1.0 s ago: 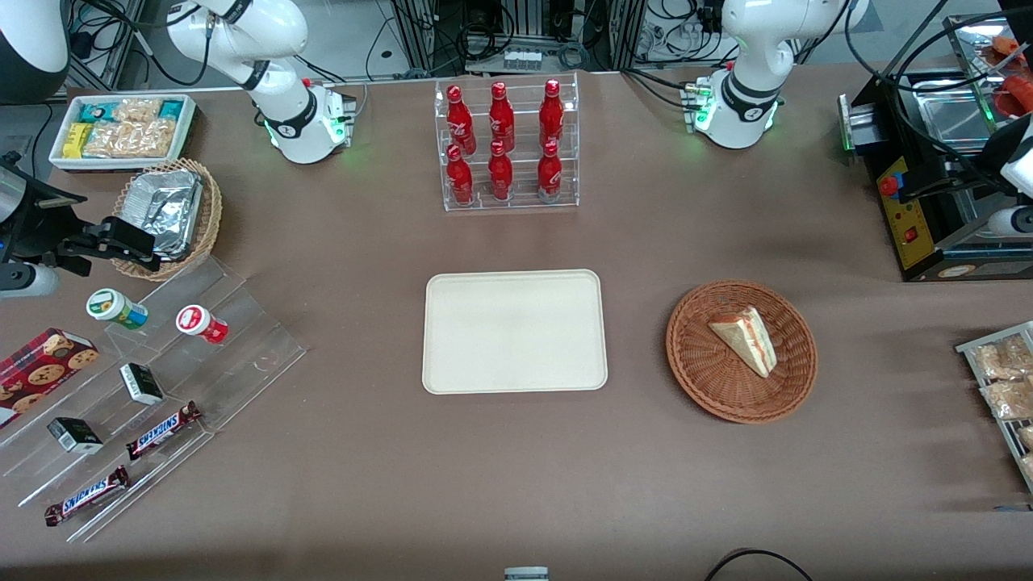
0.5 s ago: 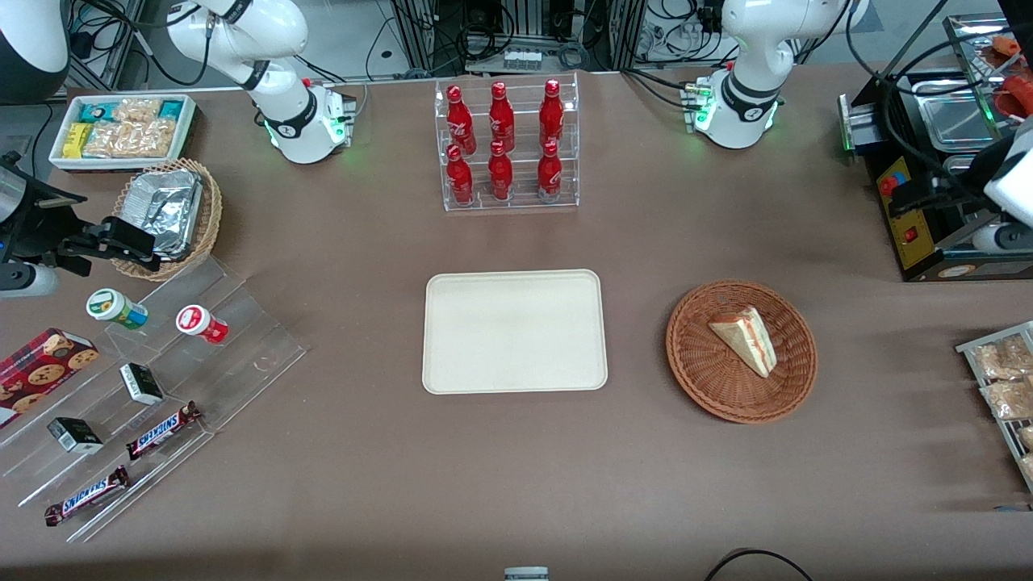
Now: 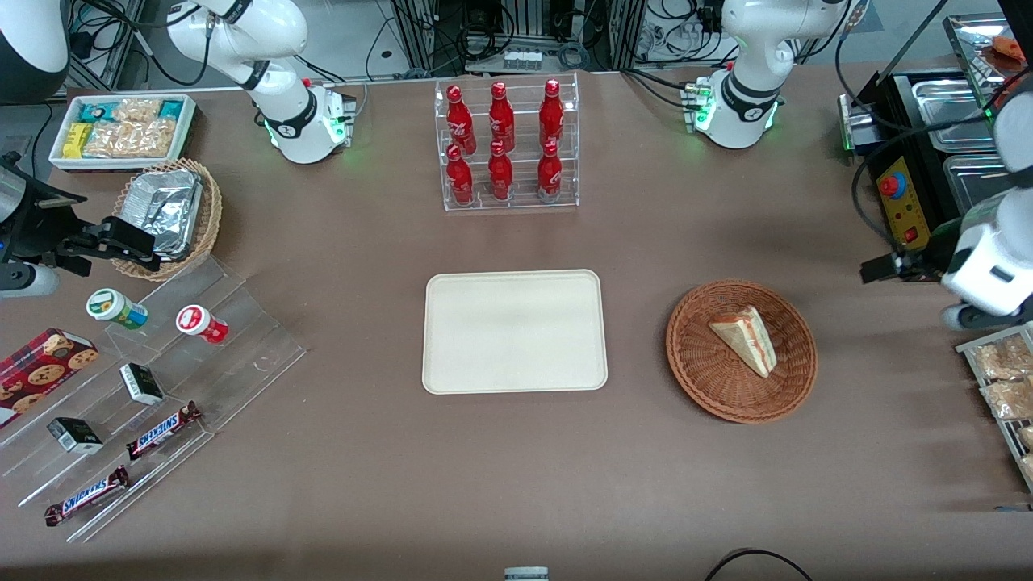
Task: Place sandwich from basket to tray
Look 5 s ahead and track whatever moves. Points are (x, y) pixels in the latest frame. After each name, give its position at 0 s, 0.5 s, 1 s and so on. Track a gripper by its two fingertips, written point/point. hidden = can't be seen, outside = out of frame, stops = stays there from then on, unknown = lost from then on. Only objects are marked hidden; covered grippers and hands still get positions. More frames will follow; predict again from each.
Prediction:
triangular sandwich: (746, 339) (746, 339) (746, 339) (746, 339) (746, 339) (746, 339) (757, 336) (688, 337) (603, 333) (546, 328) (527, 324)
gripper: (865, 276)/(924, 265) (810, 327)/(856, 304) (756, 354)/(787, 322) (742, 346)/(771, 314) (734, 339)/(762, 307) (738, 328)/(750, 315) (756, 318)/(762, 312) (690, 310)/(697, 305) (583, 300)/(590, 298) (538, 301)/(544, 300) (525, 299)/(531, 298)

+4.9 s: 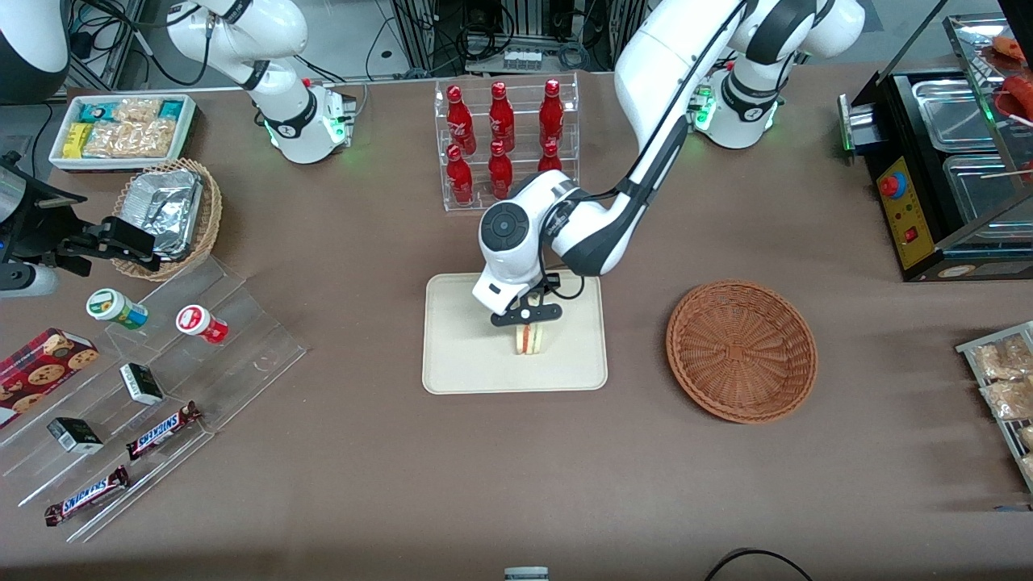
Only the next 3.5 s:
gripper: (527, 299)/(533, 298) (525, 302)/(531, 301) (522, 305)/(538, 302) (520, 309)/(565, 297) (623, 259)/(676, 235) (754, 225)/(816, 209) (845, 194)/(909, 186) (878, 188)/(942, 183)

